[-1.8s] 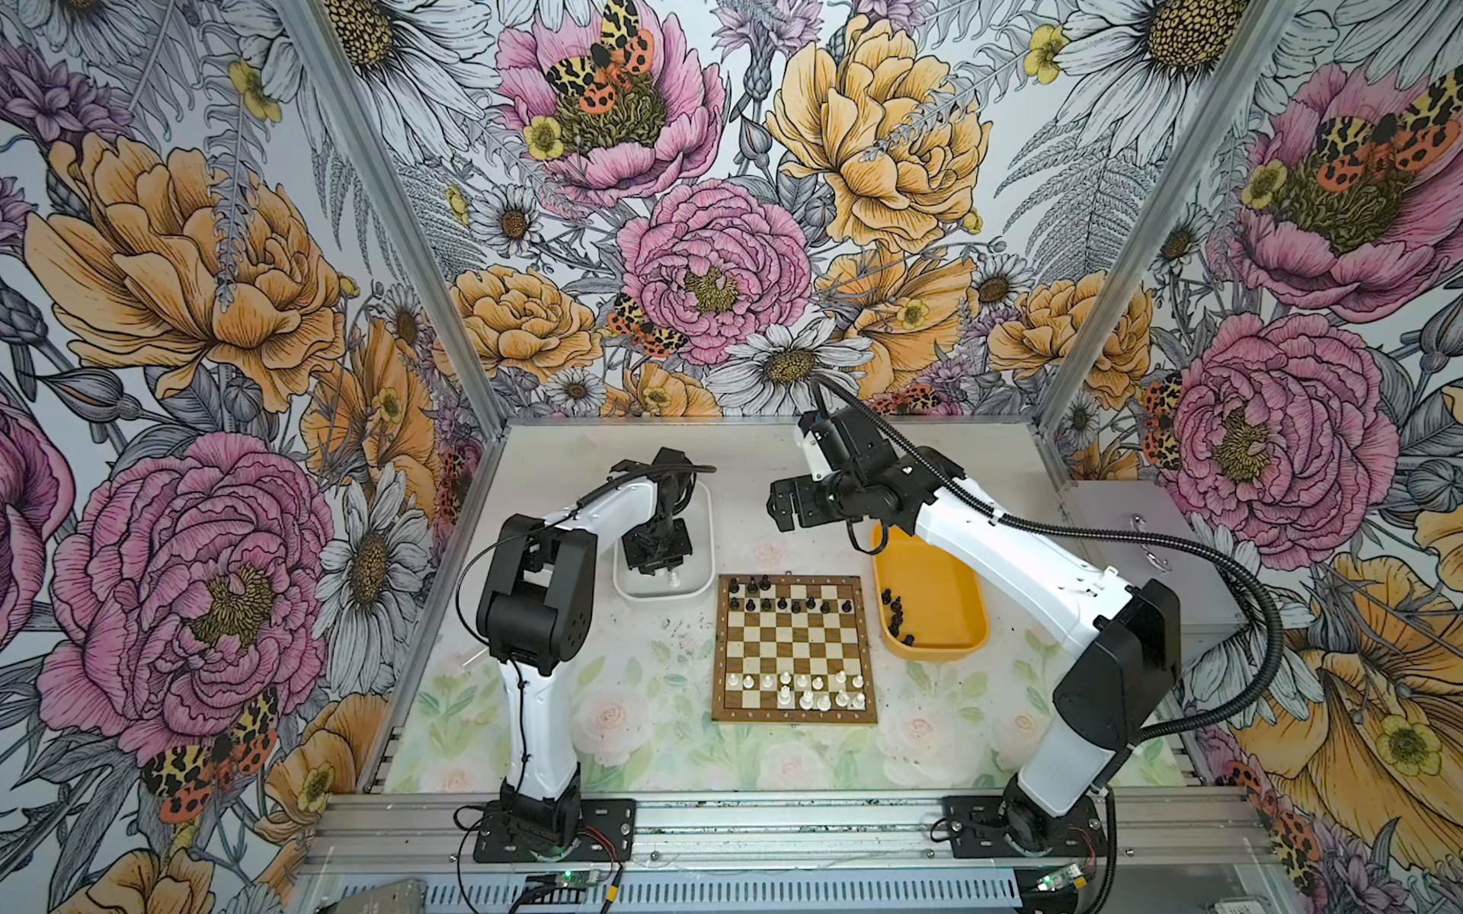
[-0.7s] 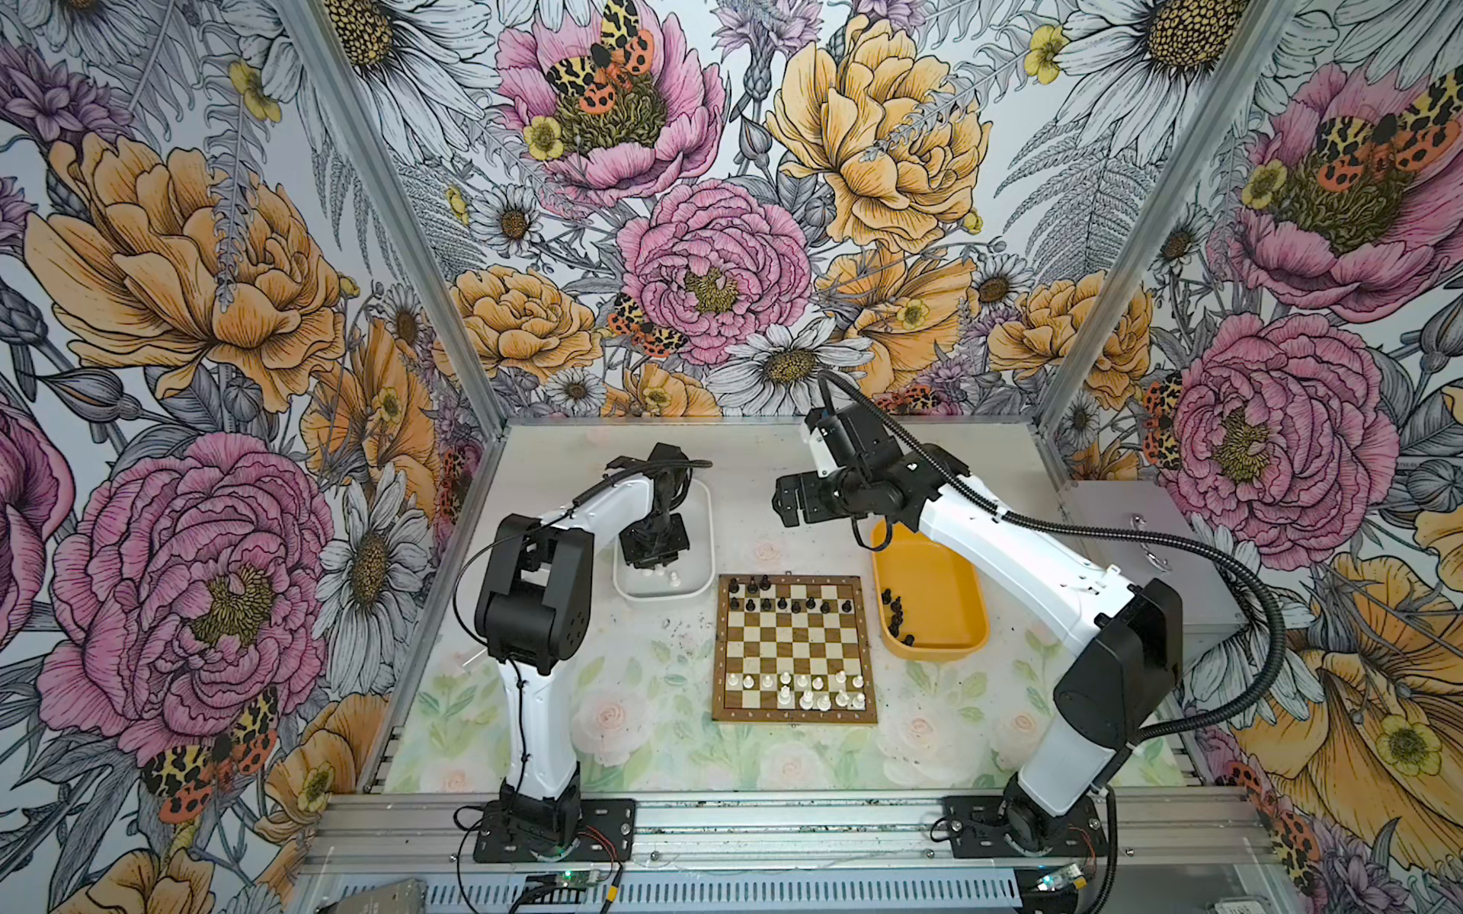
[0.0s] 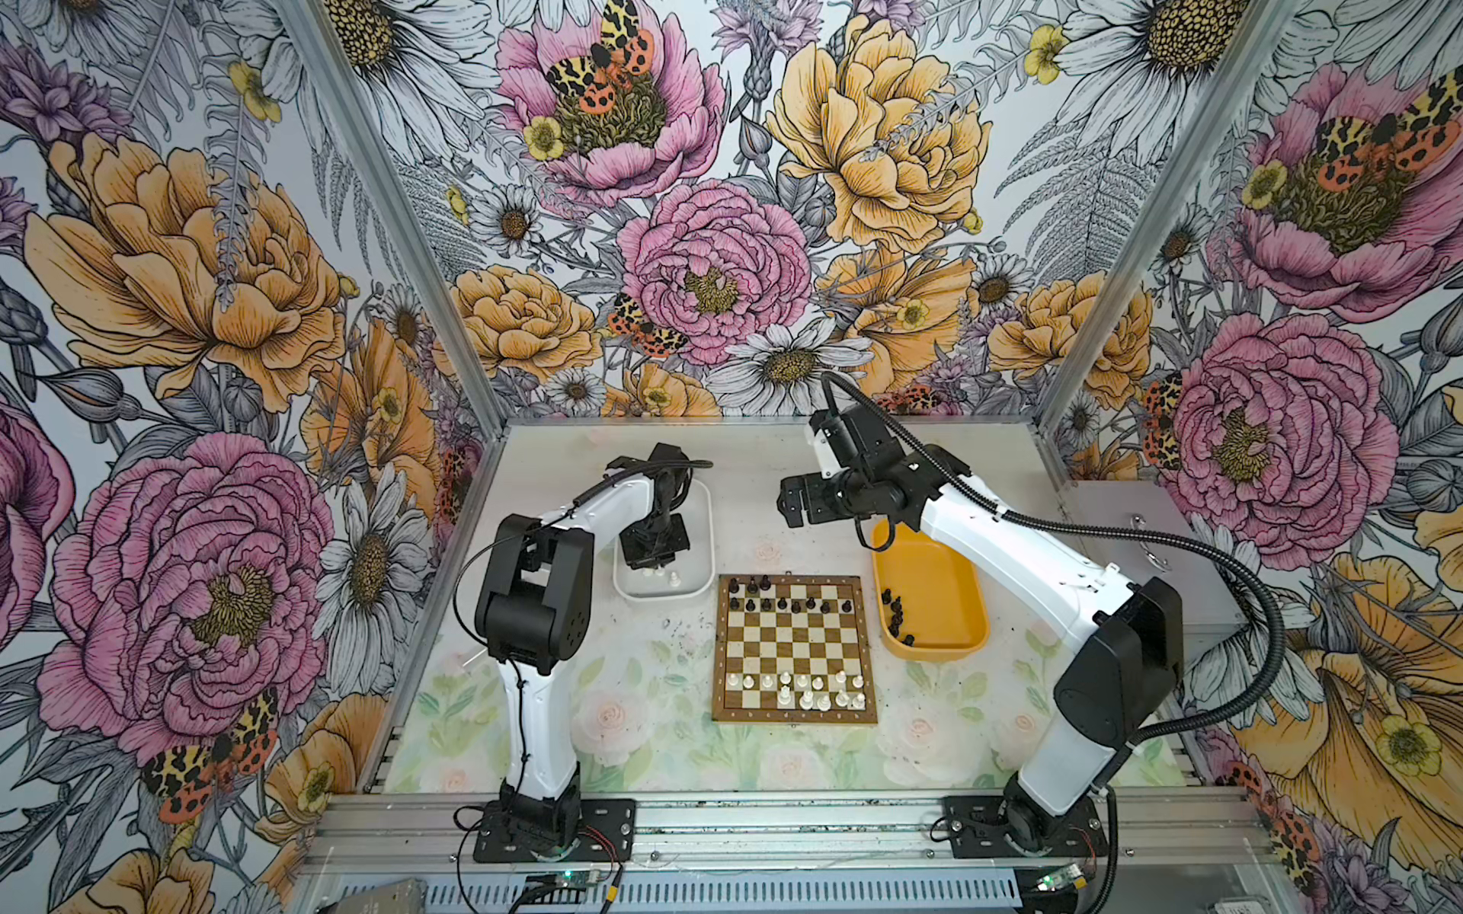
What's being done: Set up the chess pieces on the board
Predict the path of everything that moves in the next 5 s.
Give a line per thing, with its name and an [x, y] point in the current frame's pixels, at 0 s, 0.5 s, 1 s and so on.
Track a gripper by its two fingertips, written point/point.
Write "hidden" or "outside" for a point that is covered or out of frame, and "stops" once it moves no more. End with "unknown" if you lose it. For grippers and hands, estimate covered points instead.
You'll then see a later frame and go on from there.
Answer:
white chess piece: [656, 569] [660, 554] [663, 539] hidden hidden hidden hidden hidden hidden hidden hidden
robot's left gripper: [658, 566]/[662, 564] [663, 554]/[666, 553] [674, 527]/[678, 527] [706, 570]/[710, 570] [743, 673]/[747, 673] [754, 697]/[758, 697] [754, 690]/[758, 690] [750, 695]/[754, 695] [748, 694]/[753, 694] [743, 694]/[757, 694] [730, 650]/[749, 648]
robot's right gripper: [781, 504]/[837, 494] [781, 503]/[838, 493] [786, 501]/[843, 492] [818, 522]/[876, 513] [865, 574]/[923, 559] [880, 591]/[939, 575] stops

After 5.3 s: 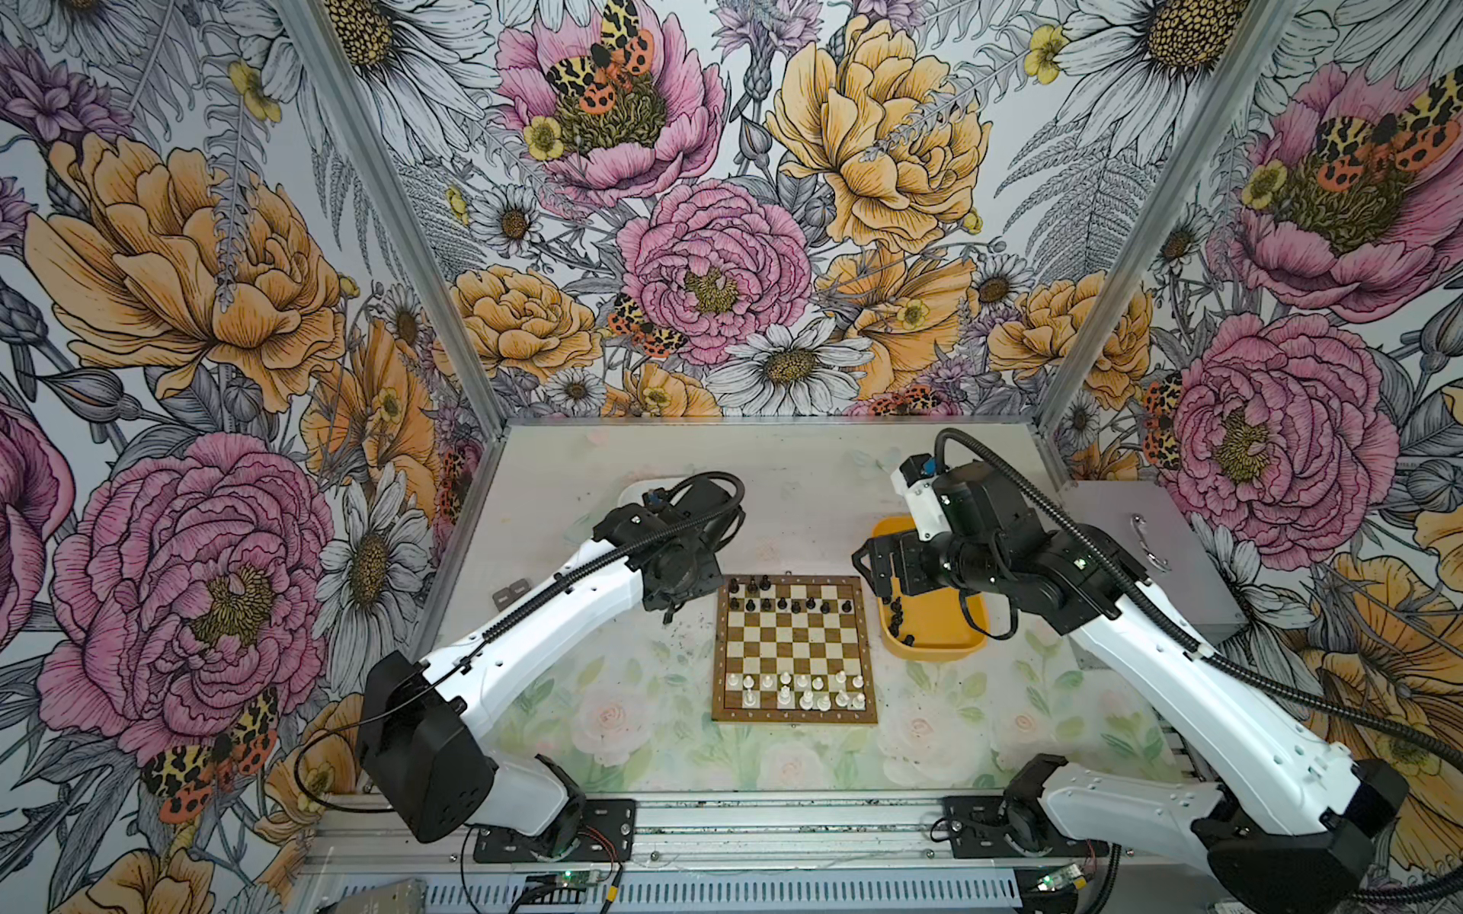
robot's left gripper: [675, 587]/[698, 579] [624, 545]/[647, 537] [636, 552]/[657, 546] [641, 552]/[662, 546] [643, 561]/[663, 556] [640, 565]/[657, 561] stops
robot's right gripper: [854, 560]/[915, 546] [771, 508]/[827, 497] [751, 492]/[805, 483] [752, 489]/[806, 479] [757, 492]/[812, 481] [760, 490]/[815, 480] [762, 493]/[817, 483] stops

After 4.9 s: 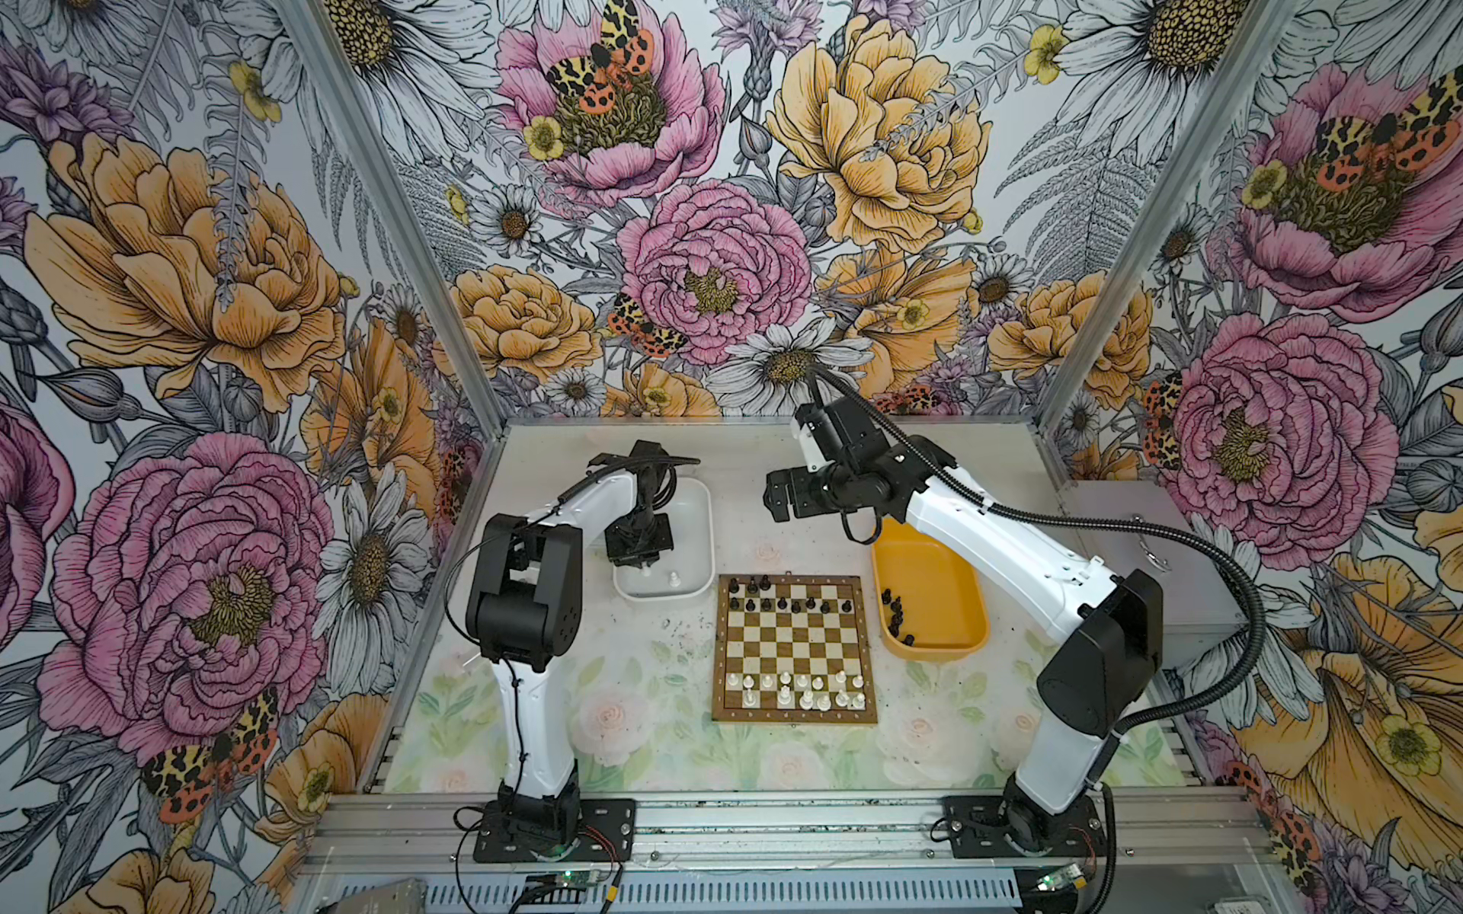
white chess piece: [645, 569] [642, 564] hidden hidden hidden hidden hidden hidden hidden hidden [731, 699]
robot's left gripper: [643, 565]/[648, 564] [641, 552]/[646, 551] [668, 558]/[674, 557] [698, 665]/[705, 664] [719, 697]/[726, 696] [733, 695]/[739, 695] [735, 696]/[741, 696] [731, 696]/[737, 696] [730, 695]/[736, 695] [724, 696]/[742, 695] [708, 665]/[728, 662]
robot's right gripper: [766, 500]/[822, 490] [765, 503]/[822, 493] [787, 529]/[845, 517] [828, 579]/[884, 561] [854, 599]/[910, 579] [867, 612]/[923, 591] stops

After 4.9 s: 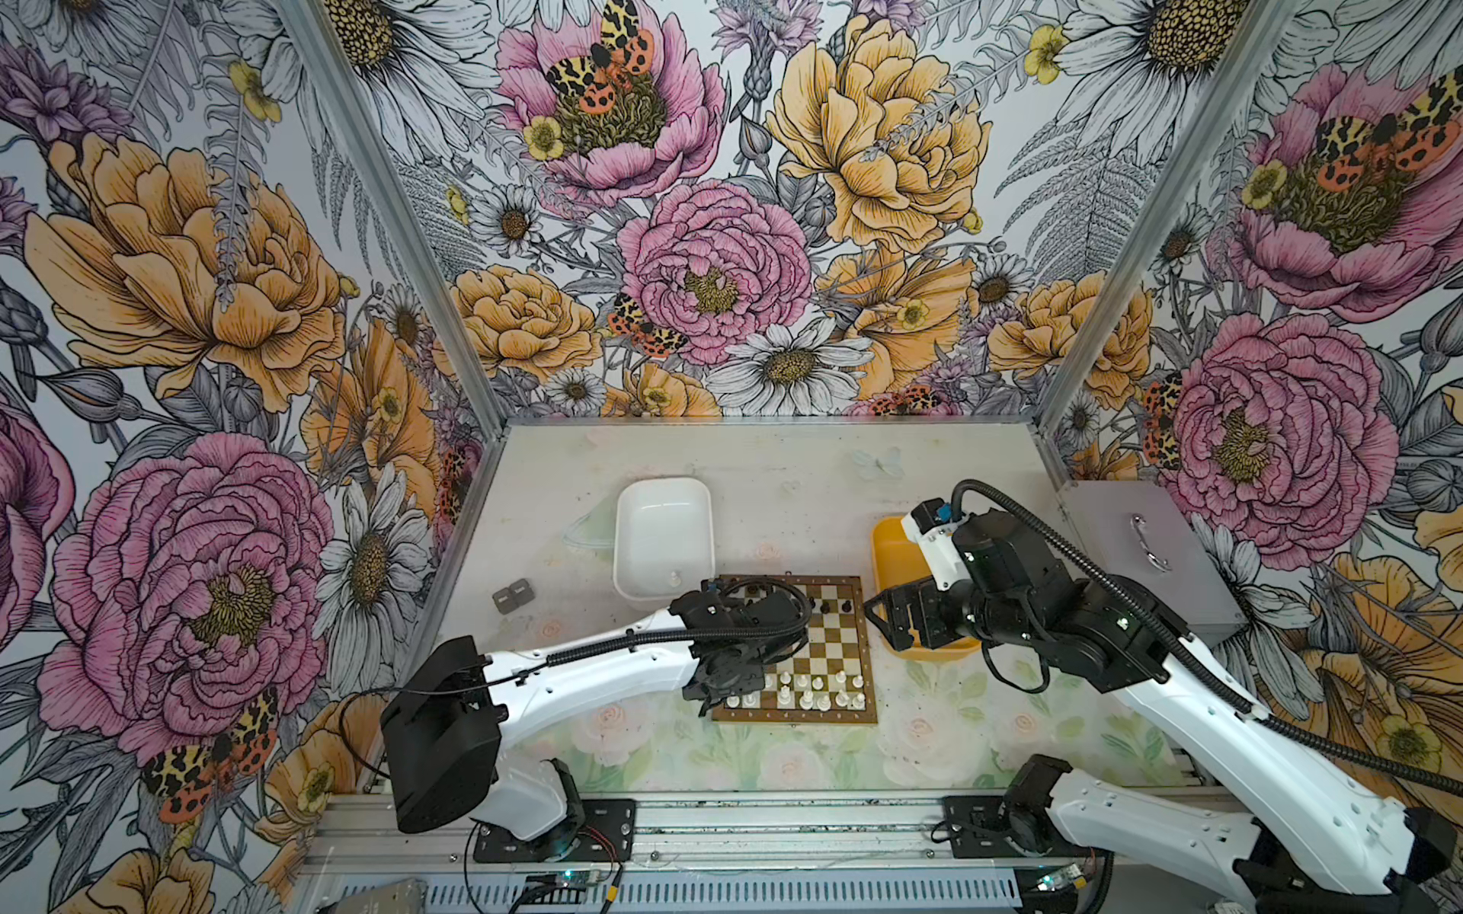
robot's left gripper: [714, 677]/[733, 674] [658, 585]/[678, 578] [649, 564]/[668, 560] [667, 566]/[685, 562] [665, 569]/[682, 566] [667, 574]/[682, 571] [668, 577]/[681, 575] [670, 576]/[678, 575] [672, 575]/[677, 575] [669, 554]/[675, 553] [720, 577]/[726, 577]
robot's right gripper: [866, 608]/[924, 589] [832, 578]/[891, 558] [781, 533]/[838, 518] [784, 516]/[840, 504] [784, 511]/[841, 501] [783, 510]/[841, 500] [785, 510]/[842, 500] [785, 511]/[842, 502] [785, 511]/[842, 502] [792, 521]/[849, 511] [831, 548]/[889, 536]

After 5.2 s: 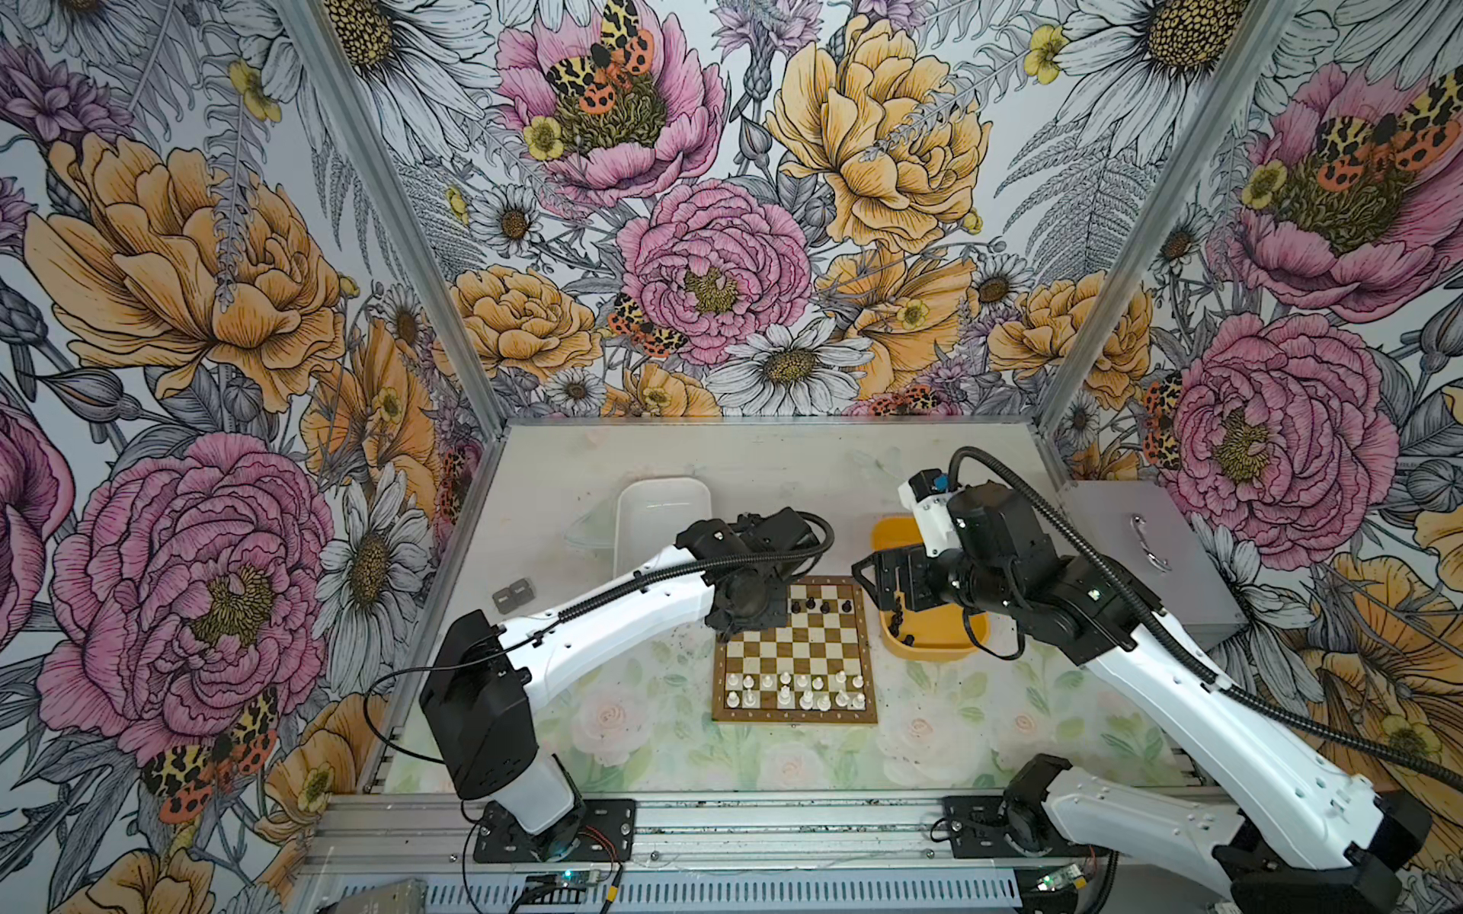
robot's left gripper: [750, 614]/[757, 614] [767, 680]/[773, 680] [764, 698]/[769, 699] stops
robot's right gripper: [855, 570]/[913, 558] [893, 597]/[951, 582] stops

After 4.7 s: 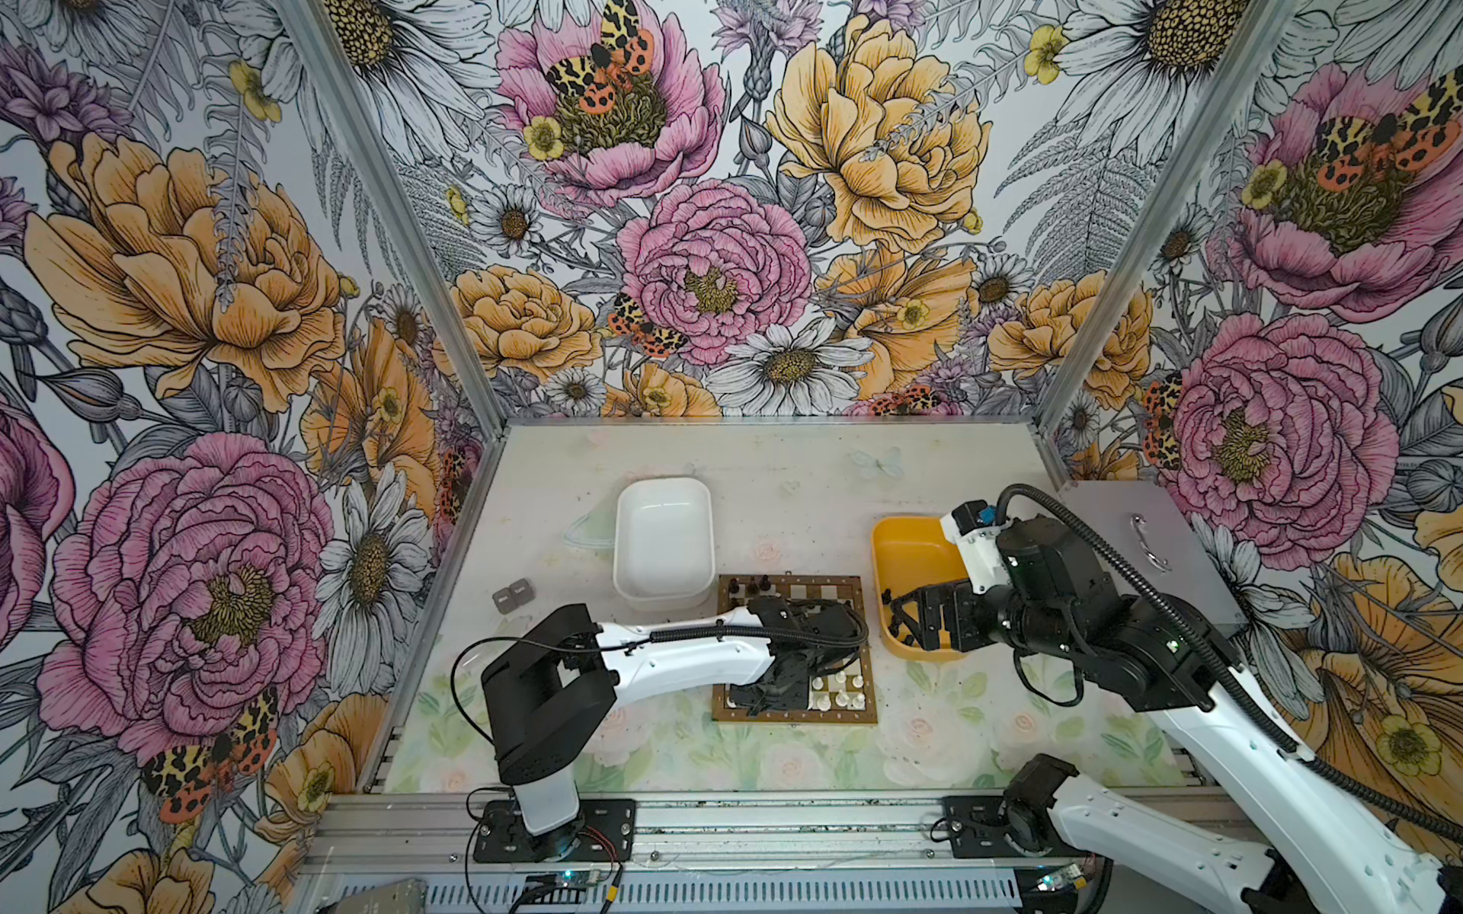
robot's left gripper: [762, 694]/[770, 695] [760, 695]/[776, 697] [763, 691]/[781, 693] [764, 689]/[781, 691] [760, 686]/[777, 687] [726, 632]/[747, 631] [691, 502]/[753, 497] [675, 479]/[735, 474] [682, 469]/[741, 464] stops
robot's right gripper: [895, 605]/[955, 591] [895, 605]/[956, 591] [895, 605]/[956, 591] [895, 605]/[955, 591] [890, 605]/[950, 591] [893, 576]/[936, 569] [893, 556]/[924, 558] [883, 561]/[906, 564] [883, 578]/[897, 580] stops

